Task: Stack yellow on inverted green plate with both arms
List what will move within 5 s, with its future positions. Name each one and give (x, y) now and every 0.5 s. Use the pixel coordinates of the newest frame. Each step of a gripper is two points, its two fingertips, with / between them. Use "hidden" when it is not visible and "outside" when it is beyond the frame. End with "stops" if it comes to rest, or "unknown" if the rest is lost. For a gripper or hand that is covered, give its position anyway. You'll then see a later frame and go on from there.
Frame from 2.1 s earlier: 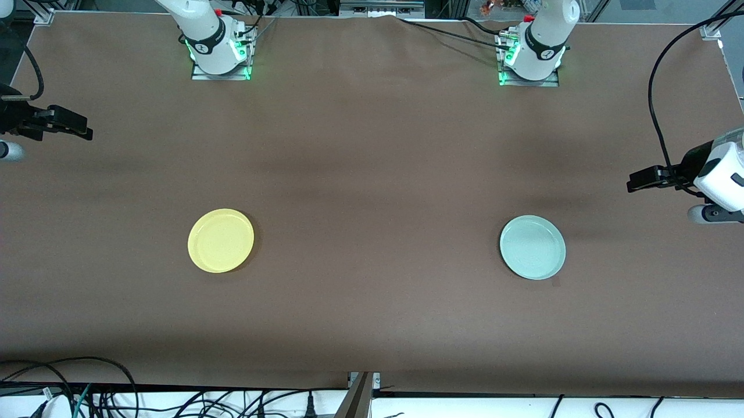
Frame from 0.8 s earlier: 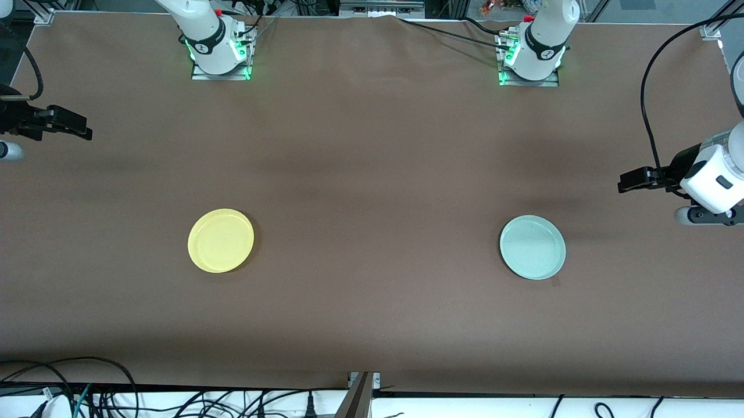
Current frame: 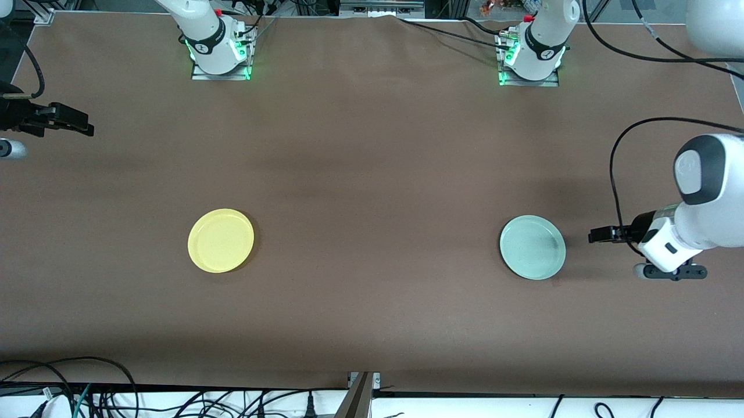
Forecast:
pale green plate: (532, 247) (532, 247) (532, 247) (532, 247) (532, 247) (532, 246) (531, 244) (526, 246) (506, 261) (480, 272) (463, 281)
robot's left gripper: (590, 239)/(625, 239) (565, 248)/(597, 251) (553, 242)/(583, 246) (547, 240)/(574, 244) (550, 241)/(572, 244) (551, 242)/(564, 243) (557, 243)/(557, 243) (559, 248)/(560, 248) (540, 267)/(541, 268) (512, 278)/(513, 279) (499, 289)/(500, 290)

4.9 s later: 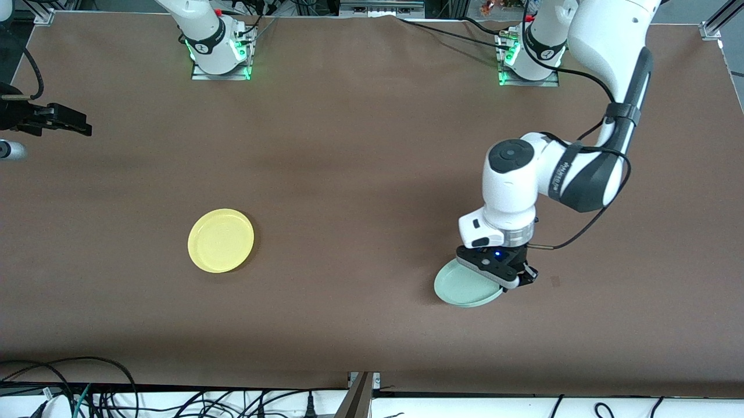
pale green plate: (471, 281) (439, 280) (416, 265) (401, 254) (389, 250) (388, 258) stops
yellow plate: (221, 240) (221, 240) (221, 240) (221, 240) (221, 240) (221, 240) (221, 240) (221, 240) (221, 240) (223, 240) (278, 245)
robot's left gripper: (504, 288)/(505, 288) (461, 286)/(462, 287) (424, 265)/(424, 265) (406, 248)/(406, 248) (385, 226)/(386, 226) (365, 207)/(380, 209) (364, 211)/(395, 212) (460, 244)/(503, 245) (593, 208)/(636, 205) (634, 178)/(677, 176) (626, 176)/(670, 176)
robot's right gripper: (42, 131)/(88, 131) (42, 131)/(88, 131) (43, 131)/(88, 131) (44, 131)/(90, 131) (44, 131)/(90, 131) (47, 132)/(93, 132) (74, 170)/(114, 171) (121, 218)/(150, 222) (171, 237)/(196, 240) (192, 241)/(197, 242) (205, 244)/(206, 244)

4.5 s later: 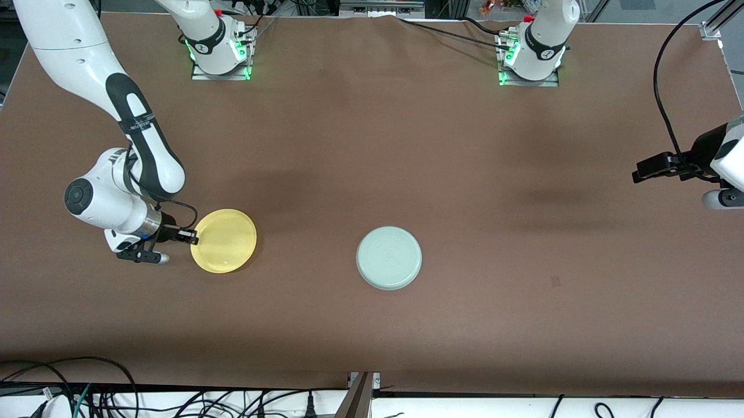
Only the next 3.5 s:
yellow plate: (223, 240) (279, 245) (334, 249) (357, 249) (378, 248) (387, 247) stops
robot's right gripper: (192, 242)/(196, 242) (206, 244)/(206, 244) (295, 245)/(296, 246) (348, 252)/(349, 252) (352, 249)/(353, 249) (351, 246)/(364, 246) (248, 247)/(283, 248) (111, 216)/(151, 215)

